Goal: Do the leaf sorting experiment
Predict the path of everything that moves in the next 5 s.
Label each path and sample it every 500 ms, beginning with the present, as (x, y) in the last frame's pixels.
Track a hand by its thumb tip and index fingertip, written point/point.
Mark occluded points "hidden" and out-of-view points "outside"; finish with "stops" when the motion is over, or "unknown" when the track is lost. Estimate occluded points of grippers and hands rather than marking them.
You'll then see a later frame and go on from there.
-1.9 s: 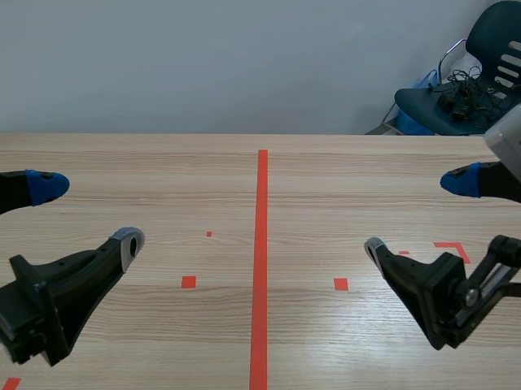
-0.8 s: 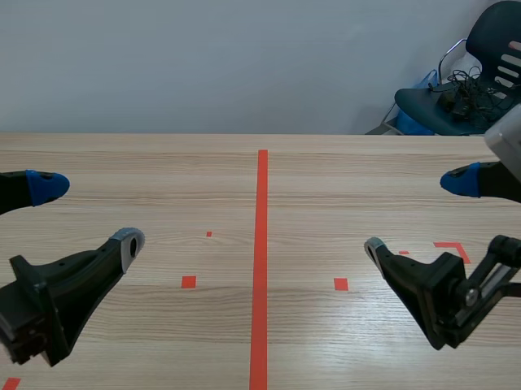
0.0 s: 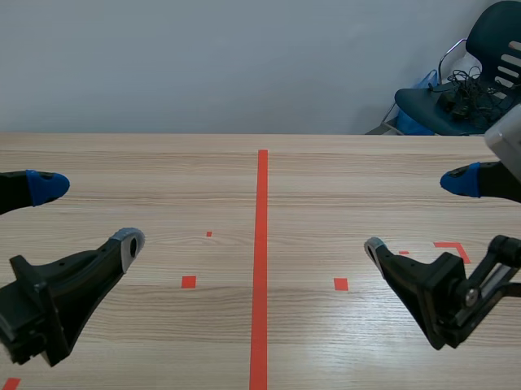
white plaque with ginkgo leaf: hidden (190, 288) (252, 271) (252, 271) (252, 271) (252, 272) (283, 264) (439, 206) (504, 229) (515, 252) (515, 256)
human hand: outside (183, 252)/(234, 264) (243, 236)/(289, 253) outside outside outside outside outside outside outside outside
robot's right gripper: (407, 207) (407, 207) (407, 207) (398, 205) (307, 260) (247, 271) (258, 252) (442, 180) outside outside outside

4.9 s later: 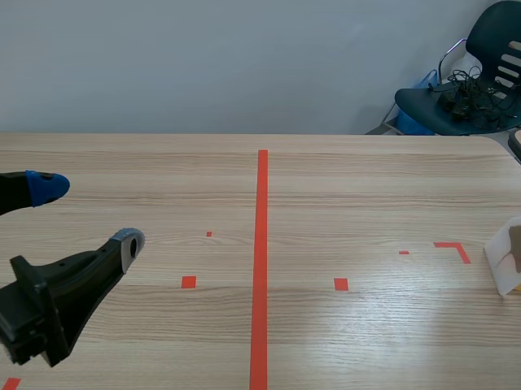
white plaque with fern leaf: hidden (182, 304) (253, 271) (253, 271) (254, 271) (255, 274) (256, 276) (121, 206) (26, 212) (18, 239) (18, 245)
human hand: outside (138, 302)/(226, 288) (225, 285)/(282, 276) outside outside outside outside outside outside outside outside
robot's left gripper: (93, 210) (93, 210) (93, 210) (115, 216) (180, 277) (261, 268) (257, 271) (98, 144) (16, 227) (21, 224) (17, 89)
robot's right gripper: outside (504, 92) (423, 160) (422, 158) (424, 159) (425, 160) (426, 166) stops

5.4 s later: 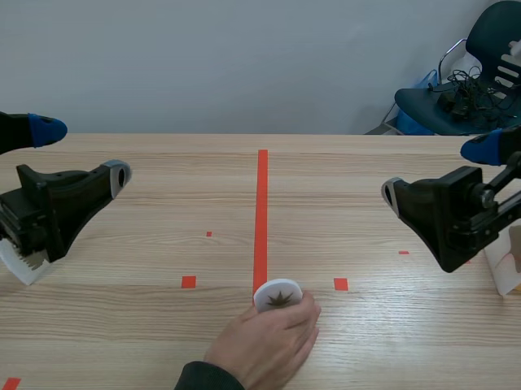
white plaque with maple leaf: (278, 303) (278, 302) (278, 302) (278, 302) (278, 302) (281, 294) (310, 265) (386, 272) (463, 279) (506, 287) (518, 293)
robot's left gripper: (88, 150) (108, 165) (108, 171) (108, 171) (108, 170) (107, 166) stops
robot's right gripper: (426, 165) (426, 168) (427, 178) (363, 234) (309, 277) (269, 294) (293, 233) (448, 202) (481, 255) outside outside

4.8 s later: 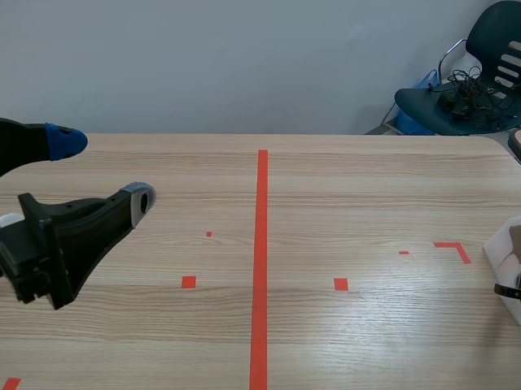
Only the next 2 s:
robot's right gripper: outside outside outside (428, 167) (438, 166)

